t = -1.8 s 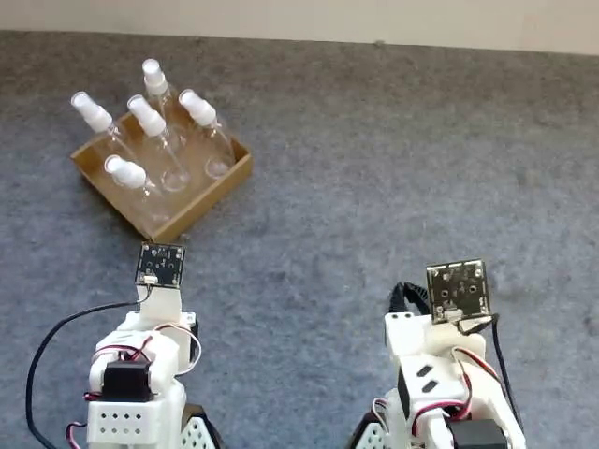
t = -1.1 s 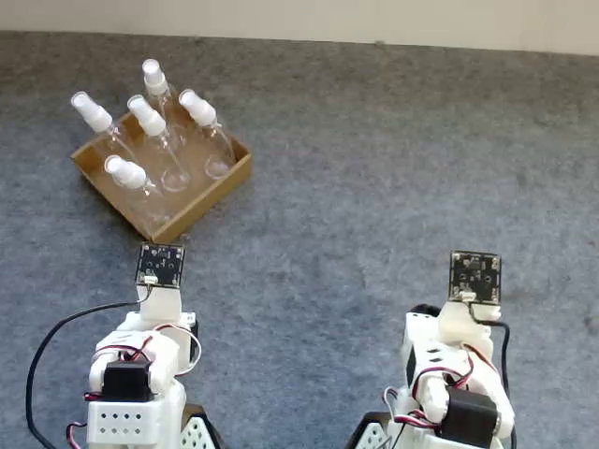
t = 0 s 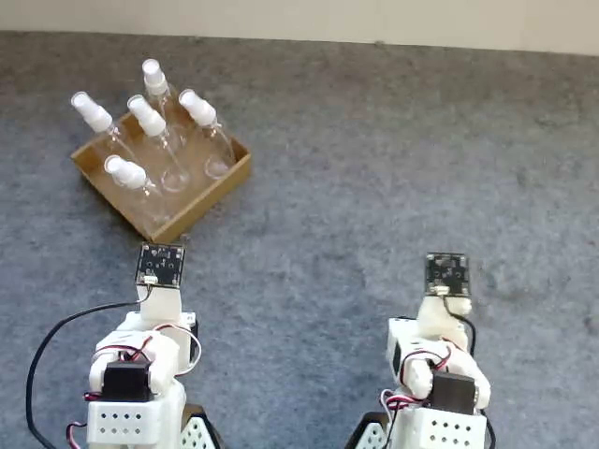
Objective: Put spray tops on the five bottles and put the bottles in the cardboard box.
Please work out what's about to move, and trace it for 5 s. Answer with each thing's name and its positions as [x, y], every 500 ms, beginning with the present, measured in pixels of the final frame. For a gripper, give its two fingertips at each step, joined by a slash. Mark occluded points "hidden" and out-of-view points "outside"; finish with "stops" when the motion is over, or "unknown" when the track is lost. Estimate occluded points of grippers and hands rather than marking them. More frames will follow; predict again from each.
right gripper: [412, 323]/[403, 322] [399, 322]/[390, 322] stops

